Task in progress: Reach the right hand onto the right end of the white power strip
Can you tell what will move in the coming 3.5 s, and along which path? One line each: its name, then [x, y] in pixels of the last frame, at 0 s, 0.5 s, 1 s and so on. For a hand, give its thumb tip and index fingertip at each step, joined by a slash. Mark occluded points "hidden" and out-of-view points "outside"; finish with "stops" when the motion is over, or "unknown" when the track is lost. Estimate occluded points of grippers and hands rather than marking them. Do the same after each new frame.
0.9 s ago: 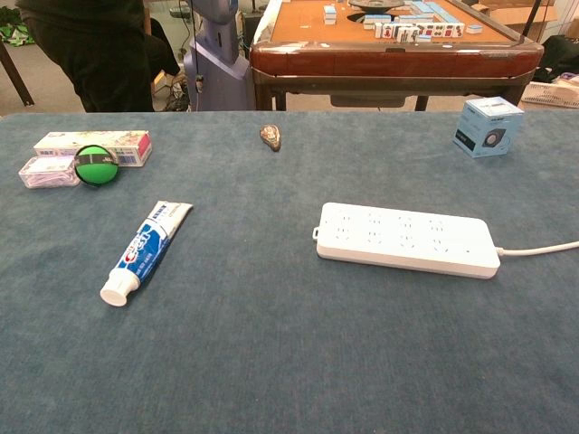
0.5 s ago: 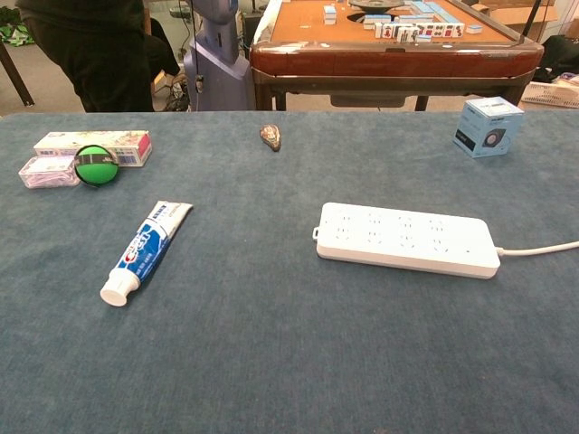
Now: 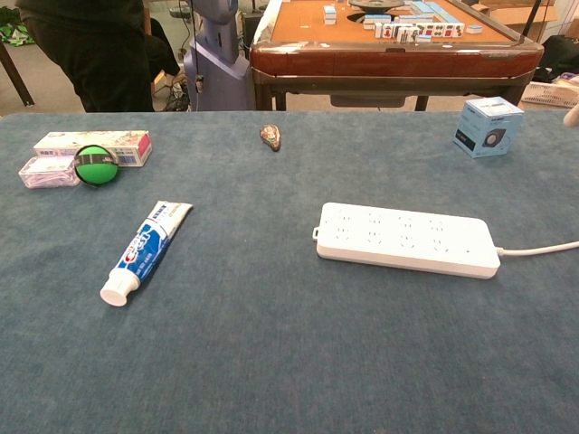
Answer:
white five-fingered robot hand: [577, 110]/[569, 124] [546, 158]/[505, 175] [524, 180]/[490, 200] [504, 200]/[476, 221] [490, 212]/[465, 233] [488, 215]/[464, 235] [491, 203]/[465, 218] outside

